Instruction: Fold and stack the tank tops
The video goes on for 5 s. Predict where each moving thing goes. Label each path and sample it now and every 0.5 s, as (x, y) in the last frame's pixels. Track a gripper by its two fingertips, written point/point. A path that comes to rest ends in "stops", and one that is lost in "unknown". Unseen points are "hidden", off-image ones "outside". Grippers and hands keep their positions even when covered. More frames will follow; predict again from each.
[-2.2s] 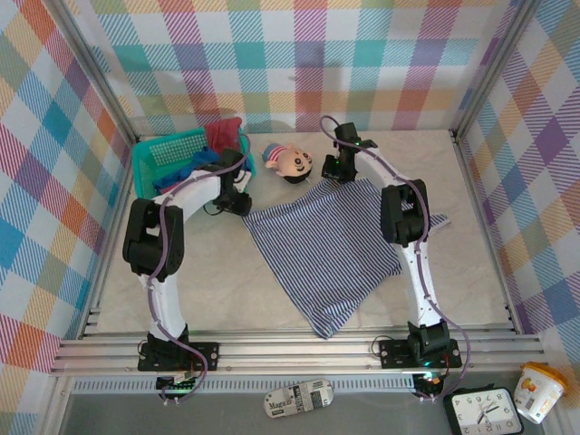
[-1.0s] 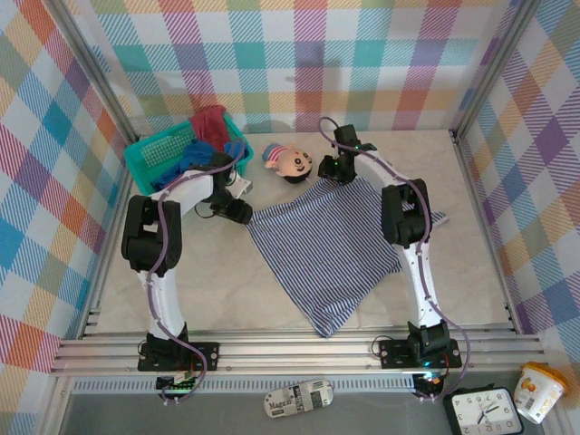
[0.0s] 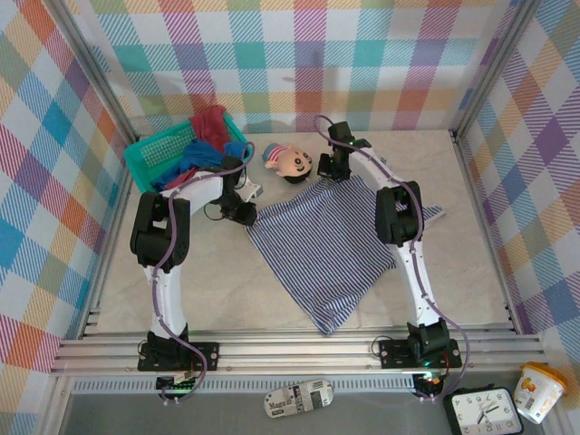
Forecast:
blue and white striped tank top: (331, 243) (333, 242) (336, 243) (340, 247) (340, 250) stops
robot's left gripper: (249, 222)/(253, 224) (251, 211)/(252, 211) (261, 226)/(261, 227) (274, 248)/(274, 248) (272, 262)/(275, 264) (264, 271)/(267, 273) (261, 272)/(268, 278) (282, 252)/(290, 258) (288, 267)/(296, 271) stops
robot's right gripper: (324, 175)/(324, 175) (325, 173)/(326, 173) (335, 173)/(335, 173) (344, 182)/(344, 183) (348, 199)/(348, 200) (348, 205)/(349, 205) (352, 217)/(354, 218) (365, 195)/(371, 198) (361, 171)/(370, 176) (361, 173)/(366, 176) (366, 176)/(366, 176)

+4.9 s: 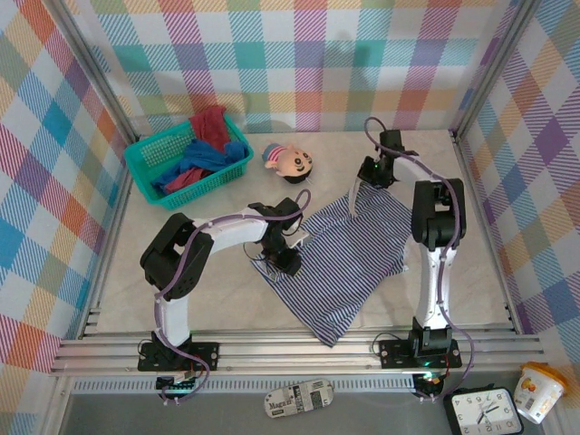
robot's left gripper: (287, 269)/(293, 274) (286, 270)/(293, 274) (286, 272)/(292, 276) (281, 277)/(287, 281) (281, 277)/(287, 281) (281, 278)/(287, 281) (280, 279)/(286, 283) (278, 282)/(284, 286) stops
robot's right gripper: (364, 177)/(364, 177) (379, 172)/(380, 173) (378, 177)/(381, 180) (385, 171)/(388, 176) (376, 169)/(383, 175) (365, 153)/(375, 156) (362, 168)/(373, 169) (362, 170)/(370, 170) (365, 170)/(365, 170) (378, 166)/(378, 167) (374, 175)/(374, 176)

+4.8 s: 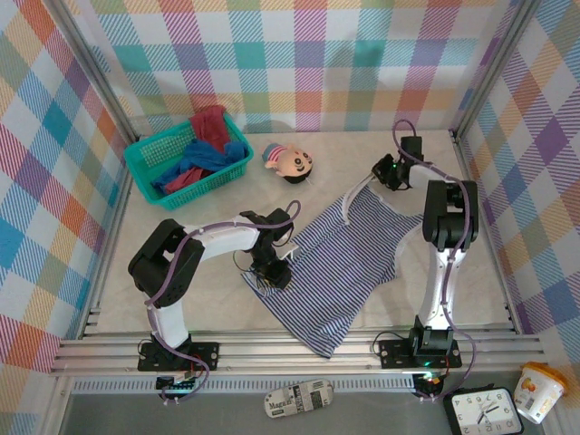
blue and white striped tank top: (334, 260) (332, 261) (330, 262) (327, 263) (320, 262) (314, 251) (309, 241) stops
robot's left gripper: (276, 285)/(283, 288) (269, 288)/(277, 293) (267, 277)/(277, 281) (258, 269)/(265, 270) (249, 258)/(256, 259) (243, 222)/(251, 224) (248, 245)/(264, 251) (243, 307)/(262, 309) (257, 307)/(266, 307) (258, 309)/(258, 309) (254, 291)/(255, 291)
robot's right gripper: (375, 172)/(375, 173) (369, 171)/(371, 174) (375, 177)/(380, 184) (333, 212)/(337, 216) (323, 214)/(327, 217) (316, 198)/(323, 203) (345, 226)/(359, 234) (355, 265)/(368, 273) (357, 272)/(365, 277) (366, 272)/(366, 272) (355, 251)/(355, 251)

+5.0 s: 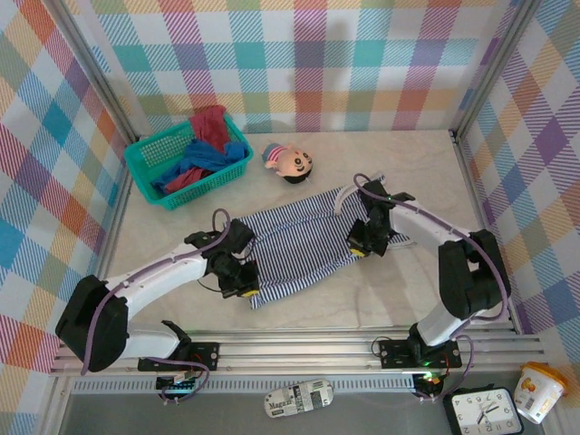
robot's left gripper: (254, 291)/(255, 291) (247, 283)/(249, 282) (244, 279)/(248, 277) (238, 268)/(241, 266) (231, 266)/(240, 260) (249, 286)/(266, 286) (244, 288)/(255, 290) (246, 275)/(248, 275) (232, 277)/(244, 276) (241, 276)/(243, 276) (239, 264)/(239, 264)
robot's right gripper: (355, 251)/(355, 251) (344, 241)/(344, 242) (337, 235)/(339, 236) (340, 230)/(343, 232) (339, 227)/(344, 231) (340, 227)/(348, 233) (335, 237)/(343, 242) stops

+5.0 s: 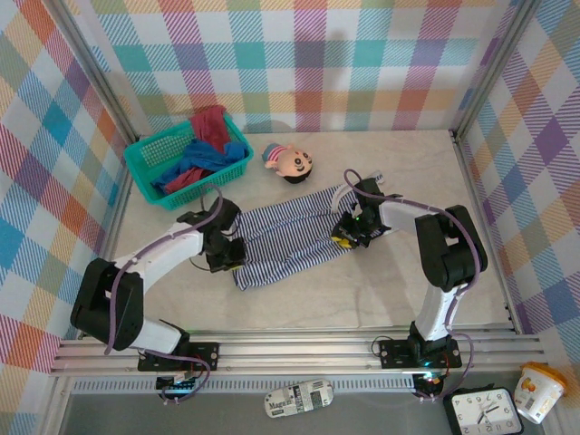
blue and white striped tank top: (305, 232) (304, 231) (305, 230) (306, 229) (319, 228) (319, 228) (319, 228) (322, 228) (328, 225) (337, 222) (344, 219)
robot's left gripper: (239, 265)/(239, 265) (233, 264)/(233, 264) (220, 256)/(232, 253) (249, 257)/(261, 256) (265, 270)/(279, 268) (226, 237)/(242, 233) (236, 232)/(249, 229) (244, 234)/(244, 234) (250, 228)/(250, 228) (287, 193)/(287, 193) (306, 190)/(306, 190)
robot's right gripper: (333, 239)/(339, 243) (332, 238)/(339, 243) (334, 234)/(342, 239) (341, 234)/(348, 238) (354, 228)/(363, 233) (289, 248)/(305, 240) (258, 289)/(270, 274) (261, 289)/(266, 280) (267, 269)/(269, 267) (311, 245)/(313, 244) (332, 232)/(333, 232)

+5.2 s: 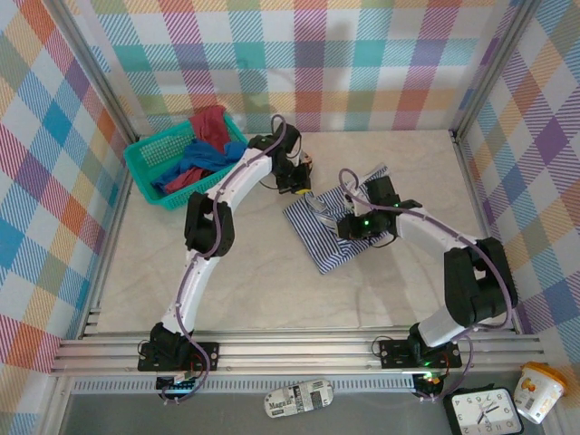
blue and white striped tank top: (345, 218) (351, 216) (354, 214) (354, 214) (354, 214) (354, 213) (352, 214) (332, 227) (292, 239) stops
robot's left gripper: (308, 191)/(309, 191) (321, 192)/(322, 192) (319, 187)/(331, 184) (304, 198)/(318, 198) (287, 219)/(302, 219) (293, 216)/(306, 215) (302, 213)/(303, 213) (278, 212)/(278, 212) (240, 215)/(240, 215) (257, 201)/(258, 201) (274, 199)/(274, 199)
robot's right gripper: (339, 232)/(340, 232) (349, 233)/(351, 234) (362, 233)/(368, 235) (374, 220)/(381, 222) (319, 250)/(331, 245) (326, 260)/(339, 254) (337, 253)/(338, 252) (300, 266)/(300, 266) (271, 268)/(271, 268) (291, 249)/(291, 249) (295, 247)/(296, 247)

